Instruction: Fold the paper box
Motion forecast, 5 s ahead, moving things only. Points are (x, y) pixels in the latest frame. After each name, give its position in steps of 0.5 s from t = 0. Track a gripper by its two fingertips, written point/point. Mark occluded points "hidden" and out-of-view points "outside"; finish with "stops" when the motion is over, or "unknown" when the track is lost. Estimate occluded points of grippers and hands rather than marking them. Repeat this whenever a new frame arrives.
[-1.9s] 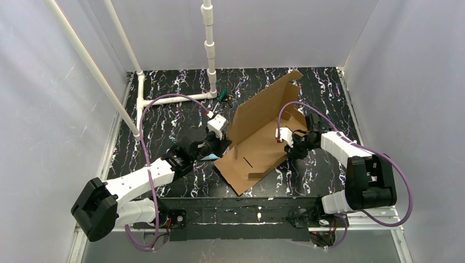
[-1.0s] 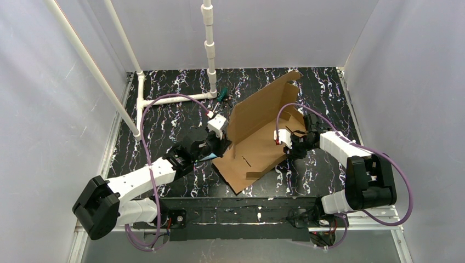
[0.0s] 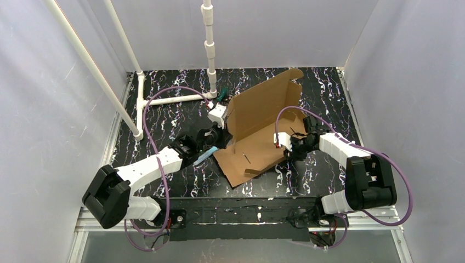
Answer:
brown cardboard box: (259, 128) (261, 128) (262, 126) (262, 122) (261, 116) (260, 116) (257, 117) (254, 117) stops
robot's left gripper: (233, 136)/(233, 136) (232, 136)/(232, 136) (227, 135)/(227, 135) (229, 124)/(229, 124) (228, 118)/(228, 118) (229, 123)/(229, 123) (225, 118)/(234, 120) (196, 96)/(212, 97) (193, 99)/(205, 94) (201, 103)/(215, 98) (208, 105)/(216, 101)
robot's right gripper: (288, 159)/(288, 152) (290, 161)/(291, 150) (295, 160)/(298, 148) (289, 154)/(294, 142) (287, 152)/(294, 138) (288, 154)/(293, 143) stops

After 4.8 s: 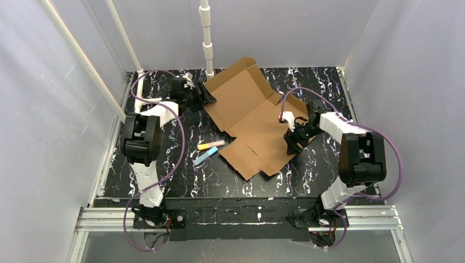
brown cardboard box: (255, 120) (255, 122) (254, 121) (248, 105) (259, 111) (266, 116) (265, 112) (266, 110) (268, 115) (271, 119) (273, 123)
robot's left gripper: (206, 105)/(215, 101) (217, 99)/(217, 99) (214, 98)/(214, 98) (211, 84)/(211, 84) (229, 85)/(229, 85) (242, 91)/(242, 91) (240, 91)/(240, 91) (245, 82)/(245, 82) (250, 95)/(250, 95) (253, 109)/(253, 109) (254, 110)/(254, 110)
robot's right gripper: (287, 154)/(291, 144) (287, 154)/(291, 145) (294, 147)/(299, 138) (308, 129)/(318, 122) (306, 114)/(317, 108) (301, 117)/(307, 114) (305, 117)/(305, 117) (308, 106)/(309, 106) (312, 111)/(312, 111) (309, 117)/(310, 116) (306, 129)/(309, 126)

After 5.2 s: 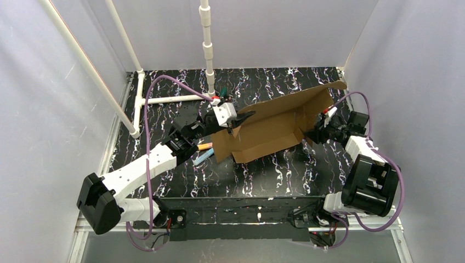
brown cardboard box: (274, 124) (274, 125) (273, 127) (273, 129) (270, 129) (269, 129) (269, 128) (270, 129) (269, 135) (274, 136) (272, 139)
robot's left gripper: (254, 110)/(254, 110) (253, 110)/(253, 110) (253, 110)/(253, 110) (253, 109)/(253, 109) (252, 108)/(252, 108) (252, 108)/(252, 108) (253, 110)/(253, 110) (258, 111)/(258, 111) (258, 115)/(258, 115) (262, 116)/(262, 116) (263, 120)/(263, 120)
robot's right gripper: (304, 133)/(308, 128) (306, 138)/(309, 130) (308, 144)/(312, 135) (312, 135)/(316, 129) (304, 137)/(307, 132) (300, 140)/(302, 137) (303, 130)/(304, 129) (303, 128)/(304, 127) (305, 131)/(307, 129) (302, 141)/(303, 139) (310, 142)/(315, 136)

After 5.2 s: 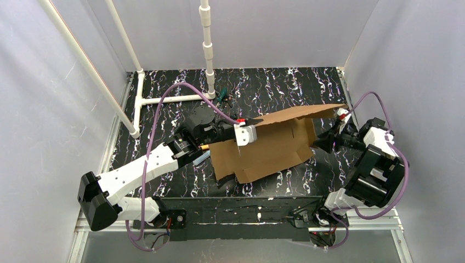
brown cardboard box: (270, 142) (267, 141) (265, 140) (267, 135) (268, 130) (269, 110) (269, 115) (268, 125) (268, 130) (266, 134) (263, 136)
robot's left gripper: (263, 120)/(263, 120) (262, 118)/(262, 118) (259, 115)/(259, 115) (251, 111)/(251, 111) (249, 106)/(249, 106) (246, 94)/(246, 94) (253, 86)/(253, 86) (254, 103)/(254, 103) (251, 113)/(251, 113) (249, 121)/(249, 121) (245, 123)/(245, 123)
robot's right gripper: (313, 142)/(318, 135) (308, 134)/(322, 123) (302, 124)/(313, 116) (300, 126)/(313, 115) (299, 119)/(306, 113) (304, 102)/(304, 102) (307, 90)/(307, 90) (309, 104)/(309, 104) (307, 112)/(307, 112) (304, 117)/(306, 116) (302, 119)/(304, 118)

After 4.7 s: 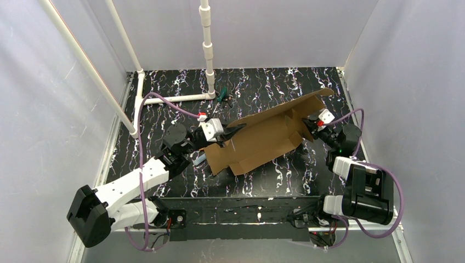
brown cardboard box: (264, 134) (262, 137) (261, 134) (259, 133) (258, 132) (258, 131) (259, 134) (265, 146) (265, 127) (267, 104) (265, 113)
robot's left gripper: (245, 123)/(245, 123) (243, 128)/(243, 128) (240, 123)/(240, 123) (241, 122)/(241, 122) (241, 123)/(241, 123) (242, 121)/(242, 121) (242, 121)/(242, 121) (243, 124)/(243, 124) (248, 98)/(248, 98) (255, 79)/(255, 79) (253, 104)/(253, 104)
robot's right gripper: (302, 119)/(303, 118) (300, 122)/(301, 120) (298, 126)/(301, 121) (293, 139)/(295, 135) (292, 136)/(293, 134) (288, 134)/(290, 131) (294, 132)/(298, 126) (296, 131)/(296, 130) (298, 107)/(298, 107) (301, 91)/(301, 91) (297, 100)/(297, 100)

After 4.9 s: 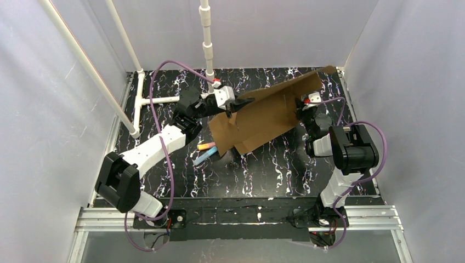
brown cardboard box: (265, 112) (265, 122) (267, 130) (269, 138) (269, 132) (266, 128) (268, 114) (268, 109) (265, 91) (264, 95) (264, 101)
robot's left gripper: (254, 98)/(254, 98) (251, 112)/(251, 112) (250, 116)/(250, 116) (249, 118)/(249, 118) (245, 117)/(247, 121) (236, 109)/(239, 116) (237, 103)/(237, 103) (237, 100)/(237, 100) (236, 73)/(236, 73) (238, 90)/(238, 90) (237, 95)/(237, 95)
robot's right gripper: (297, 98)/(297, 98) (295, 107)/(300, 105) (298, 115)/(307, 110) (305, 117)/(305, 116) (306, 107)/(306, 107) (307, 102)/(307, 102) (306, 101)/(306, 101) (305, 103)/(306, 103) (301, 89)/(301, 89) (301, 98)/(301, 98) (293, 112)/(298, 109)

